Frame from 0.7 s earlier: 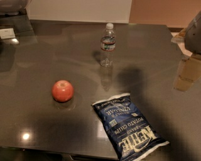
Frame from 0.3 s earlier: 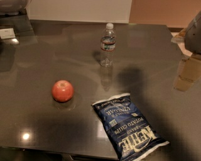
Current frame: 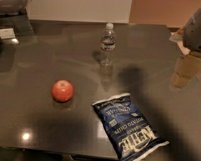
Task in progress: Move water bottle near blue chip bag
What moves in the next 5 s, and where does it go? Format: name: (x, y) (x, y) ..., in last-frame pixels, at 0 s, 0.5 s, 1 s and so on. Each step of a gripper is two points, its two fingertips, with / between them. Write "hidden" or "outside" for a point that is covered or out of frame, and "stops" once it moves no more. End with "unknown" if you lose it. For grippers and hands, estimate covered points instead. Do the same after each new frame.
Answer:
clear plastic water bottle: (108, 47) (108, 47) (108, 47) (108, 47) (108, 47) (108, 47) (108, 47) (108, 46) (110, 47) (112, 50) (115, 57)
robot gripper: (174, 89)/(171, 39) (158, 76)/(160, 32) (141, 66)/(147, 27) (126, 59)/(135, 25) (117, 56)/(125, 26) (111, 53)/(118, 29) (107, 50)/(112, 33) (105, 46)/(109, 36) (107, 46)/(110, 38) (110, 49)/(112, 40) (114, 56)/(116, 47)

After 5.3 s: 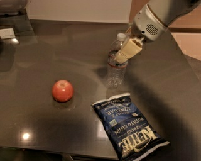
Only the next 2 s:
clear plastic water bottle: (117, 62) (118, 70) (119, 73) (119, 74) (120, 74)
robot gripper: (117, 62)/(118, 52) (117, 70)/(119, 59) (118, 75)/(119, 59) (118, 79)/(120, 55) (118, 82)/(120, 50)

